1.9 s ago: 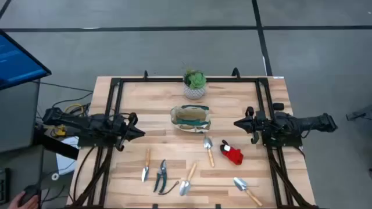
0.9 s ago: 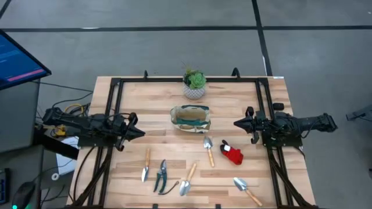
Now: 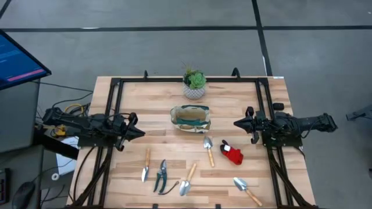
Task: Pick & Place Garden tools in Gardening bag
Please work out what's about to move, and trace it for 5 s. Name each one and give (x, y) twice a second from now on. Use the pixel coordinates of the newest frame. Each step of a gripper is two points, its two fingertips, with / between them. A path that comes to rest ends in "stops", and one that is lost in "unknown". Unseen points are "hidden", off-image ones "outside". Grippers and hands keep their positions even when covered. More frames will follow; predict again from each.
red and black gardening glove: (232, 153) (232, 153) (232, 153) (232, 153) (232, 153) (232, 153) (232, 153) (233, 153) (234, 149) (210, 110) (187, 111)
robot's left gripper: (145, 134)/(144, 134) (145, 134)/(144, 134) (144, 132)/(144, 132) (139, 126)/(139, 126) (140, 123)/(140, 123) stops
robot's right gripper: (233, 123)/(233, 123) (233, 123)/(233, 123) (233, 123)/(233, 123) (236, 119)/(236, 119) (244, 107)/(243, 105) (235, 141)/(237, 131) (231, 152)/(235, 140) (228, 157)/(232, 147) (228, 148)/(229, 146) (205, 106)/(206, 104) (182, 112)/(182, 110)

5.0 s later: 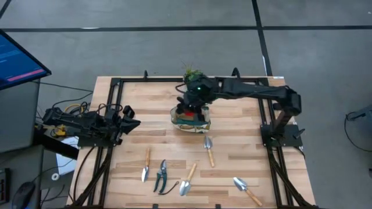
robot's right gripper: (182, 112)/(182, 110) (184, 115)/(184, 113) (186, 116)/(186, 106) (198, 115)/(200, 103) (219, 128)/(226, 118) (222, 152)/(213, 142) (217, 155)/(208, 147) (216, 161)/(206, 154) (213, 161)/(205, 155) (213, 160)/(212, 159) (206, 154)/(206, 152)

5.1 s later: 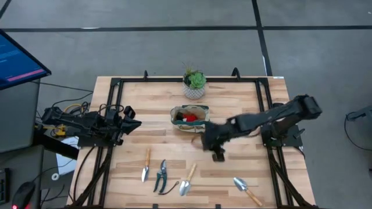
small wooden-handled trowel: hidden (205, 81) (202, 87) (200, 93) (199, 99) (199, 103) (197, 106) (197, 108) (198, 108) hidden hidden
robot's right gripper: (201, 147)/(201, 145) (201, 79)/(203, 78) (199, 81)/(201, 81) (197, 86)/(199, 85) (198, 93)/(200, 93) (199, 96)/(201, 96) (194, 103)/(200, 100) (195, 96)/(203, 92) (186, 81)/(187, 80) (192, 90)/(192, 90) (195, 100)/(195, 100)

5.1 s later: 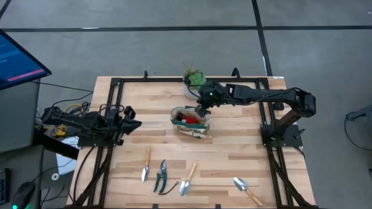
robot's left gripper: (141, 124)/(141, 124) (142, 124)/(142, 124) (142, 124)/(142, 124) (142, 124)/(142, 124) (142, 124)/(142, 124) (141, 123)/(141, 123) (132, 113)/(132, 113) (142, 114)/(142, 114) (154, 131)/(154, 131) (146, 141)/(146, 141) (146, 151)/(146, 151)
robot's right gripper: (197, 101)/(197, 101) (203, 107)/(203, 107) (222, 129)/(222, 128) (244, 174)/(250, 166) (220, 168)/(223, 161) (221, 170)/(223, 163) (210, 161)/(212, 155) (216, 149)/(217, 144) (221, 149)/(221, 143) (226, 155)/(226, 149) (227, 156)/(227, 150)

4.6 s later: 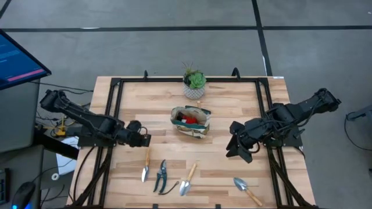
narrow wooden-handled trowel: (146, 165) (146, 165) (146, 165) (146, 165) (146, 165) (146, 161) hidden (157, 87) (173, 84) hidden (179, 99)
robot's left gripper: (146, 144)/(146, 144) (145, 152)/(146, 152) (143, 150)/(150, 153) (144, 153)/(151, 156) (150, 152)/(154, 154) (154, 150)/(155, 150) (155, 112)/(155, 112) (151, 75)/(151, 75) (178, 74)/(178, 74) (188, 78)/(188, 78) (180, 85)/(180, 85)
robot's right gripper: (226, 156)/(226, 150) (227, 157)/(227, 150) (230, 162)/(229, 154) (230, 162)/(230, 155) (230, 162)/(230, 155) (230, 161)/(230, 155) (230, 161)/(229, 155) (227, 157)/(227, 151) (225, 156)/(226, 150) (226, 156)/(226, 151) (215, 129)/(216, 122)

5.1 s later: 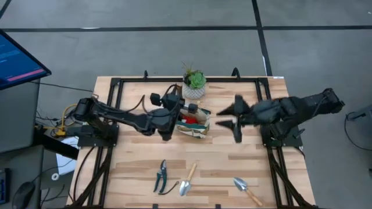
narrow wooden-handled trowel: (179, 99) (191, 109) (192, 109) (194, 109) (194, 107) (189, 97) (185, 87) (184, 86) (184, 89) (186, 94) (187, 96)
robot's left gripper: (180, 86)/(180, 86) (203, 104)/(203, 105) (209, 115)/(209, 115) (209, 114)/(209, 114) (209, 112)/(209, 113) (201, 99)/(202, 104) (160, 83)/(162, 90) (143, 89)/(144, 92) (151, 101)/(151, 102) (149, 107)/(149, 107) (149, 106)/(149, 106)
robot's right gripper: (216, 123)/(217, 115) (226, 113)/(223, 104) (215, 124)/(211, 112) (206, 124)/(201, 113) (203, 118)/(202, 115) (200, 107)/(200, 105) (184, 82)/(185, 80) (180, 84)/(181, 82) (180, 88)/(181, 86) (183, 92)/(184, 91) (183, 93)/(184, 91)

